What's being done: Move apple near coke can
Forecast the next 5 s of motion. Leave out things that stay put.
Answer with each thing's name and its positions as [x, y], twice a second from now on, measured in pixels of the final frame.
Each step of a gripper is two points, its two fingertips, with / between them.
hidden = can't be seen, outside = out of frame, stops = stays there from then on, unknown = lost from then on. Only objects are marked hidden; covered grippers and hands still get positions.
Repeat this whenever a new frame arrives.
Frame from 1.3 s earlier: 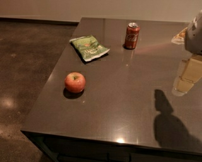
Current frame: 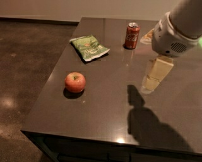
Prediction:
red apple: [75, 83] [75, 83] [75, 83] [75, 83] [75, 83] [75, 83] [75, 83] [77, 81] [86, 72] [100, 60] [113, 53]
robot gripper: [145, 91]/[142, 41] [122, 92]/[123, 45] [99, 93]/[104, 49] [87, 98]/[94, 56] [77, 103]/[83, 61] [73, 105]/[79, 63] [71, 102]/[75, 69] [75, 94]/[78, 71] [82, 83]/[87, 63] [96, 70]/[101, 53] [109, 61]/[113, 46]

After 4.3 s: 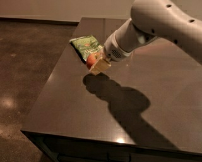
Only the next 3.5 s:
red apple: [96, 62] [109, 55] [117, 51] [124, 49] [128, 48] [131, 49] [133, 49] [134, 49]
robot gripper: [92, 72]/[97, 55] [104, 64]/[109, 48] [112, 60]/[117, 45] [118, 57]/[123, 43] [123, 56]/[127, 43] [126, 56]/[130, 43] [126, 57]/[132, 42] [126, 58]/[134, 40]

